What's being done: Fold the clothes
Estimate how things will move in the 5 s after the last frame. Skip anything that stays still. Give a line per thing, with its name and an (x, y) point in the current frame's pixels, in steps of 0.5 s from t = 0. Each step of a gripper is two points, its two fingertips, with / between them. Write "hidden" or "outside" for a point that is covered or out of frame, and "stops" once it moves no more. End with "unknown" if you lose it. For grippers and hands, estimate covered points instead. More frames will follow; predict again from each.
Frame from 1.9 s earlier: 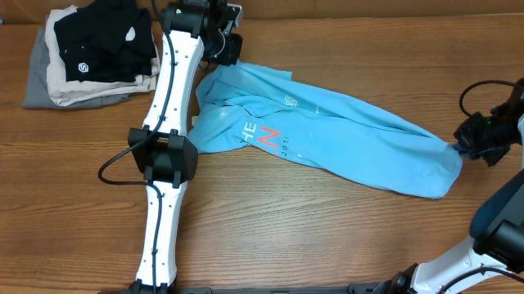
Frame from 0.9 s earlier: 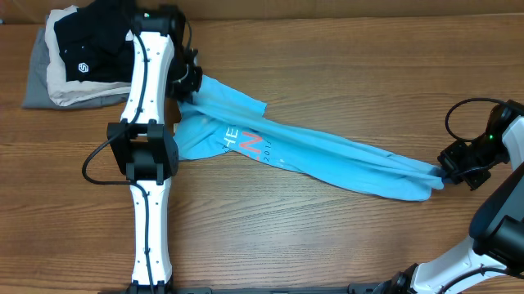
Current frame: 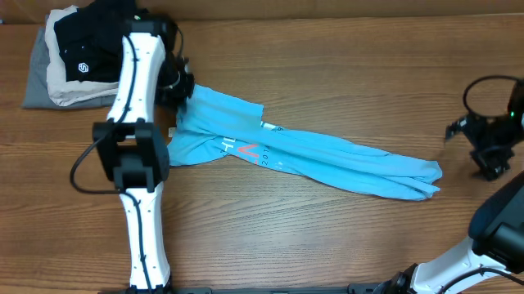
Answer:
robot's left gripper: (179, 108)/(186, 107) (226, 113)/(230, 114) (222, 132)/(224, 132) (193, 131)/(197, 130) (179, 93)/(213, 89) (190, 95)/(215, 97) (203, 99)/(204, 99) (200, 89)/(200, 89) (197, 89)/(198, 89) (189, 103)/(190, 103) (169, 138)/(170, 138)
robot's right gripper: (440, 139)/(467, 171) (355, 144)/(362, 149) (346, 180)/(352, 183) (368, 187)/(369, 188) (368, 184)/(371, 187) stops

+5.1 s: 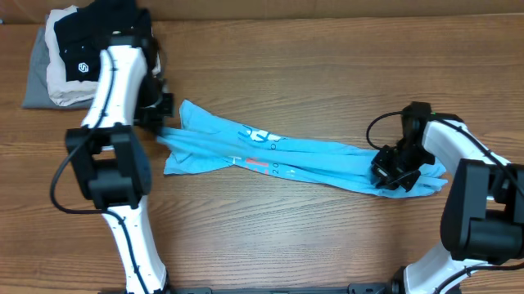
light blue T-shirt: (296, 159) (305, 159) (308, 160) (309, 161) (304, 165) (306, 168) (309, 168) (305, 168) (293, 169) (271, 164) (265, 163)
robot's left gripper: (156, 135)/(158, 134) (134, 137)/(140, 135) (196, 112)/(200, 112) (229, 140)/(230, 140) (207, 161)/(208, 161) (177, 143)/(177, 143) (235, 144)/(235, 144) (230, 156)/(230, 156) (210, 154)/(211, 154) (166, 134)/(168, 133) (189, 137)/(201, 136)
robot's right gripper: (374, 184)/(378, 187) (387, 184)/(390, 187) (394, 162)/(408, 173) (377, 160)/(389, 168) (373, 169)/(385, 177) (390, 164)/(408, 175) (411, 170)/(412, 171) (399, 194)/(401, 196) (405, 194)/(405, 195) (428, 172)/(432, 176) (389, 147)/(411, 164)

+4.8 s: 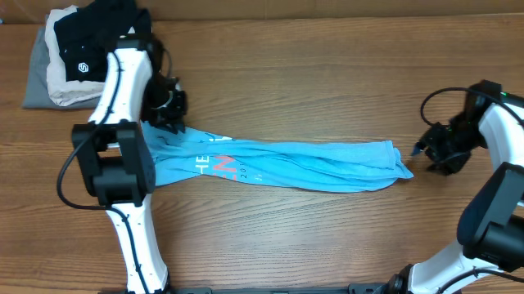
light blue T-shirt: (265, 163) (265, 163) (265, 163) (264, 164) (266, 164) (268, 165) (270, 165) (276, 167) (276, 166) (272, 163) (267, 164)
robot's left gripper: (179, 133)/(185, 132) (192, 145)/(204, 144) (191, 147)/(200, 147) (178, 156)/(187, 156) (158, 159)/(167, 158) (162, 143)/(173, 141) (164, 139)/(177, 137) (164, 139)/(178, 136) (167, 136)/(182, 134) (174, 134)/(191, 133) (174, 134)/(191, 133)
robot's right gripper: (408, 154)/(423, 168) (381, 148)/(399, 159) (390, 166)/(390, 166) (402, 173)/(402, 173) (404, 175)/(420, 186) (403, 157)/(436, 181) (382, 163)/(405, 182) (380, 185)/(381, 186) (426, 153)/(427, 154) (343, 138)/(344, 138) (309, 156)/(311, 157)

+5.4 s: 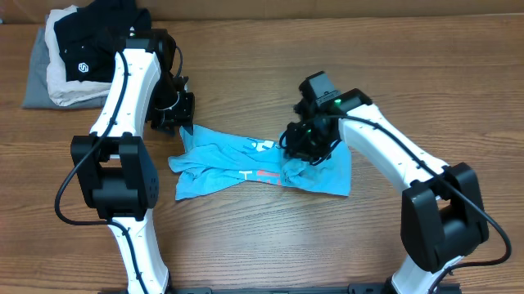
robot's left gripper: (174, 135)/(191, 133) (174, 135)/(191, 133) (174, 135)/(191, 134) (174, 135)/(190, 134) (174, 135)/(191, 134) (173, 135)/(191, 133) (173, 135)/(191, 133) (171, 133)/(200, 131) (152, 136)/(184, 127) (182, 158)/(206, 146) (221, 159)/(222, 159)
robot's right gripper: (285, 156)/(291, 157) (273, 159)/(295, 163) (282, 151)/(302, 156) (270, 154)/(280, 156) (238, 157)/(254, 160) (287, 130)/(299, 133) (260, 173)/(262, 174) (264, 167)/(278, 172) (372, 110)/(406, 133) (395, 113)/(430, 136) (394, 114)/(430, 137)

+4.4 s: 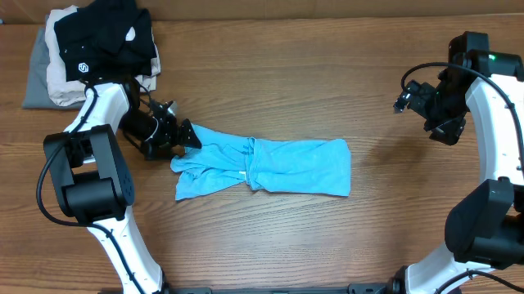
light blue T-shirt: (262, 164) (261, 165) (251, 157) (243, 149) (258, 157) (270, 163) (273, 164) (277, 164) (273, 164) (256, 169) (244, 170)
robot's left gripper: (175, 158)/(200, 147) (219, 159)/(224, 157) (185, 141)/(186, 140) (211, 116)/(212, 115) (260, 134)/(263, 134) (279, 153)/(288, 156) (267, 120)/(290, 128) (244, 138)/(263, 142) (235, 145)/(251, 146) (195, 161)/(213, 163) (197, 137)/(219, 139)
robot's right gripper: (395, 113)/(430, 136) (395, 114)/(430, 136) (391, 113)/(426, 136) (333, 136)/(365, 152) (318, 143)/(350, 158) (317, 143)/(349, 158) (348, 129)/(378, 150) (315, 136)/(319, 137) (279, 178)/(279, 178) (331, 179)/(331, 179) (275, 146)/(275, 146)

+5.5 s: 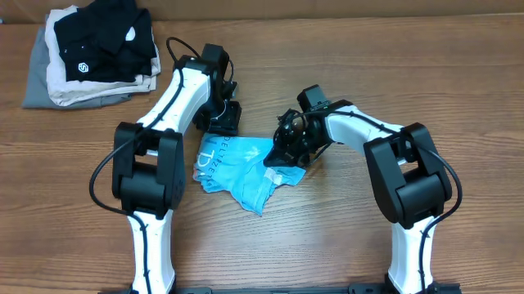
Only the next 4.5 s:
light blue T-shirt: (245, 170) (282, 158) (282, 159) (281, 159) (281, 159) (281, 160) (285, 161) (303, 158) stops
robot's left gripper: (215, 129)/(234, 131) (178, 111)/(197, 111) (256, 131)/(256, 131) (253, 145)/(253, 145) (220, 133)/(220, 133) (250, 153)/(251, 154) (246, 189)/(247, 189) (213, 176)/(217, 176) (241, 166)/(269, 159) (253, 180)/(285, 166)
robot's right gripper: (266, 164)/(266, 164) (310, 135)/(310, 135) (309, 129)/(310, 129) (286, 149)/(286, 149) (324, 143)/(324, 143) (291, 144)/(291, 144) (300, 178)/(300, 178) (332, 157)/(335, 159) (334, 109)/(363, 127) (343, 118)/(374, 135)

